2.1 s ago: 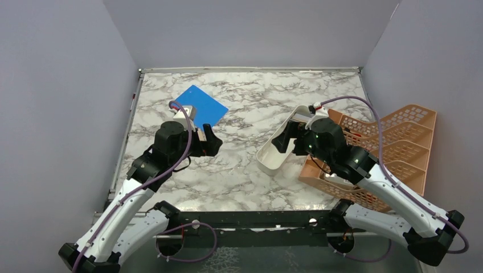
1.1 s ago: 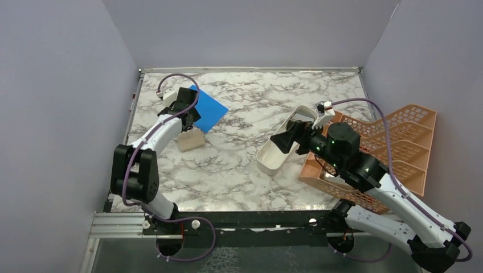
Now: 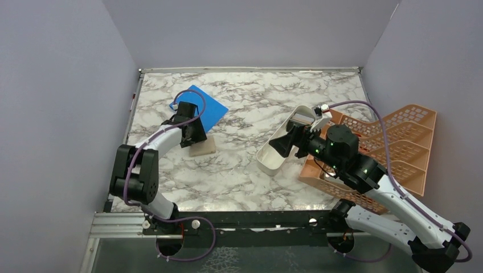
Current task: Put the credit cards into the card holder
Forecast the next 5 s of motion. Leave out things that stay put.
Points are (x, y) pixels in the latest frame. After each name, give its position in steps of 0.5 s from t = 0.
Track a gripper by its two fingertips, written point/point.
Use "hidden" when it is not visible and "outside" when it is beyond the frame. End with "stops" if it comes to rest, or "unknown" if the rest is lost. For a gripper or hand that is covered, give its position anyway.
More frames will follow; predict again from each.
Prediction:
tan card holder: (202, 146) (204, 146) (206, 146) (211, 146) (216, 146) (219, 145) (223, 143) (226, 141) (227, 144) (242, 141) (241, 154)
robot's left gripper: (192, 143)/(204, 139) (196, 147)/(207, 143) (188, 144)/(196, 140) (199, 145)/(199, 145) (208, 137)/(208, 137) (214, 137)/(214, 137) (216, 135)/(216, 135) (219, 133)/(219, 133) (212, 127)/(223, 121) (211, 134)/(221, 138) (222, 136)/(228, 152)
robot's right gripper: (270, 141)/(287, 138) (262, 145)/(278, 143) (261, 147)/(276, 145) (263, 148)/(277, 144) (258, 149)/(272, 144) (230, 145)/(242, 132) (213, 161)/(222, 139) (223, 143)/(227, 137) (227, 146)/(228, 145) (240, 145)/(241, 143) (239, 160)/(239, 158)

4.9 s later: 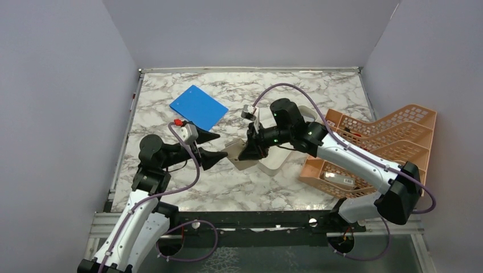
tan card holder: (241, 154) (241, 158) (238, 147) (236, 141) (236, 141) (237, 141) (237, 138) (234, 151) (230, 159) (225, 154) (233, 167)
robot's left gripper: (221, 136)/(228, 152) (234, 145)/(236, 154) (234, 139)/(234, 139) (230, 136)/(230, 136) (234, 137)/(234, 137) (234, 136)/(234, 136) (233, 134)/(233, 134) (216, 140)/(222, 135) (206, 148)/(215, 142) (201, 150)/(210, 144) (208, 154)/(217, 148)
robot's right gripper: (239, 158)/(239, 156) (239, 162)/(239, 161) (239, 152)/(247, 142) (240, 141)/(247, 134) (237, 147)/(243, 142) (234, 149)/(238, 146) (234, 150)/(234, 150) (237, 153)/(237, 153) (229, 144)/(229, 144) (231, 151)/(231, 151) (227, 160)/(228, 160)

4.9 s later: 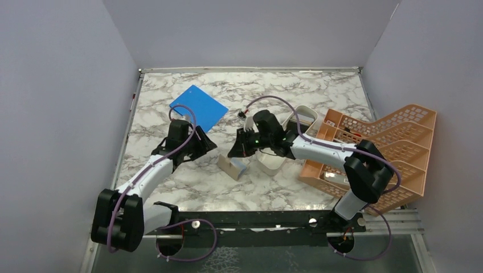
robot's left gripper: (207, 151)/(216, 145) (206, 156)/(215, 150) (206, 163)/(214, 156) (208, 169)/(215, 162) (214, 166)/(214, 166) (218, 159)/(218, 159) stops
robot's right gripper: (229, 156)/(229, 156) (219, 162)/(224, 161) (221, 182)/(230, 180) (218, 181)/(225, 179) (221, 175)/(231, 171) (224, 173)/(239, 169) (223, 171)/(240, 168) (212, 174)/(225, 171) (212, 175)/(224, 172) (225, 173)/(240, 172) (225, 172)/(242, 171)

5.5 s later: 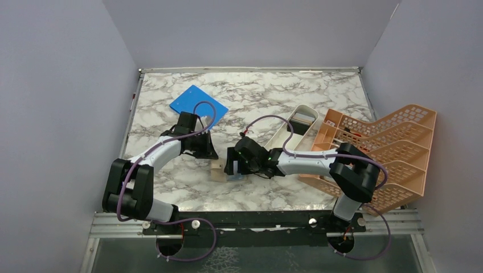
robot's right gripper: (226, 170)/(243, 169) (226, 171)/(243, 169) (222, 170)/(238, 168) (215, 167)/(228, 166) (212, 167)/(224, 165) (213, 168)/(224, 165) (212, 168)/(223, 164) (218, 171)/(230, 166) (238, 175)/(241, 174) (247, 179)/(250, 178) (247, 179)/(250, 178)

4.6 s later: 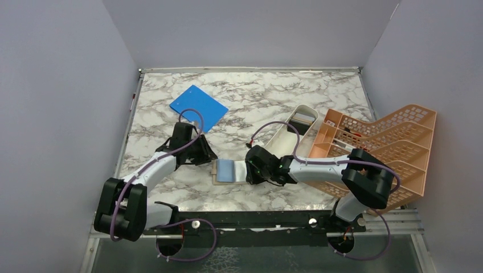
robot's left gripper: (212, 159)/(216, 157) (216, 157)/(219, 156) (216, 164)/(221, 162) (213, 149)/(219, 148) stops
robot's right gripper: (247, 179)/(250, 178) (247, 179)/(250, 178) (235, 165)/(240, 163) (254, 134)/(261, 133) (289, 118)/(296, 116) (293, 120)/(303, 112) (292, 128)/(300, 119) (294, 125)/(301, 116) (297, 122)/(302, 115) (296, 126)/(303, 117) (299, 122)/(304, 116)

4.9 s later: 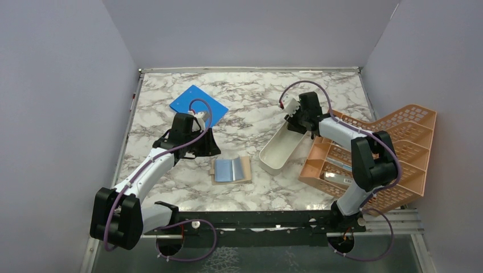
black credit card: (297, 127) (297, 124) (298, 119) (288, 110) (241, 143) (230, 168) (237, 170) (235, 168) (236, 169) (233, 169) (232, 170)
robot's left gripper: (215, 152)/(220, 151) (215, 152)/(220, 152) (214, 152)/(220, 152) (213, 158)/(218, 157) (217, 165)/(220, 164) (218, 167)/(219, 167) (218, 168)/(219, 167) (215, 165)/(218, 164) (211, 166)/(213, 165) stops
robot's right gripper: (299, 124)/(304, 117) (301, 117)/(302, 116) (301, 114)/(301, 114) (289, 108)/(289, 108) (246, 141)/(246, 141) (234, 165)/(234, 165) (240, 168)/(240, 168) (238, 166)/(238, 166) (239, 167)/(239, 167) (236, 167)/(236, 167) (236, 168)/(236, 168)

